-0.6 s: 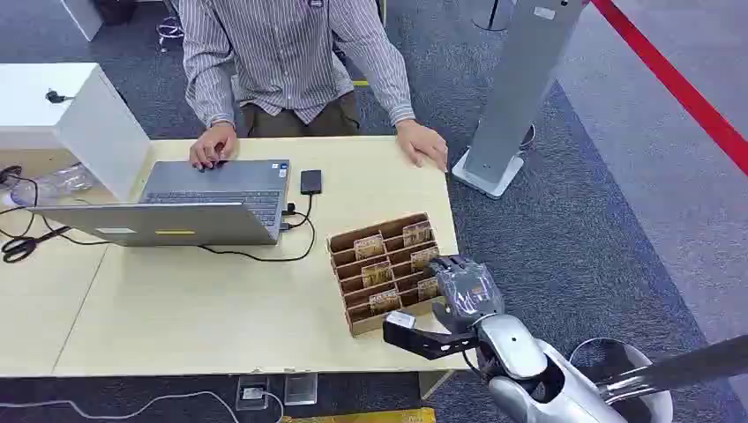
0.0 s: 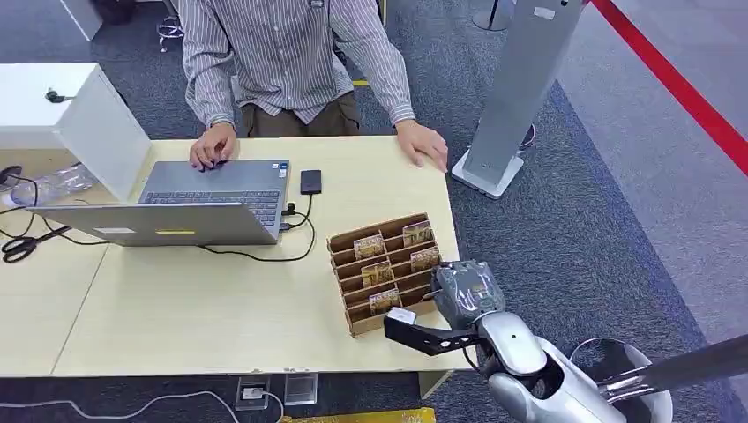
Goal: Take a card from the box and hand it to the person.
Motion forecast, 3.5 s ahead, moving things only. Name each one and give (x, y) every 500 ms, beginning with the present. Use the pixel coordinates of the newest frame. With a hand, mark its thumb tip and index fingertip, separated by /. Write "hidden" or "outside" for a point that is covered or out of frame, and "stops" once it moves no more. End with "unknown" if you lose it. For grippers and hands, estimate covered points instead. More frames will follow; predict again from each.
small yellow printed card: (434, 293) (434, 292) (435, 291) (431, 261) (424, 211) (412, 177) (287, 130) (116, 68)
five-fingered robot hand: (437, 297)/(436, 286) (438, 296)/(437, 286) (439, 295)/(438, 286) (439, 265)/(438, 256) (438, 215)/(437, 206) (430, 183)/(429, 174) (414, 193)/(417, 153) (407, 211)/(415, 127)
human hand on the right: (420, 165)/(444, 171) (420, 165)/(444, 171) (420, 165)/(444, 172) (422, 166)/(436, 178) (426, 169)/(421, 189) (416, 169)/(407, 189) (290, 131)/(289, 134) (129, 77)/(124, 64)

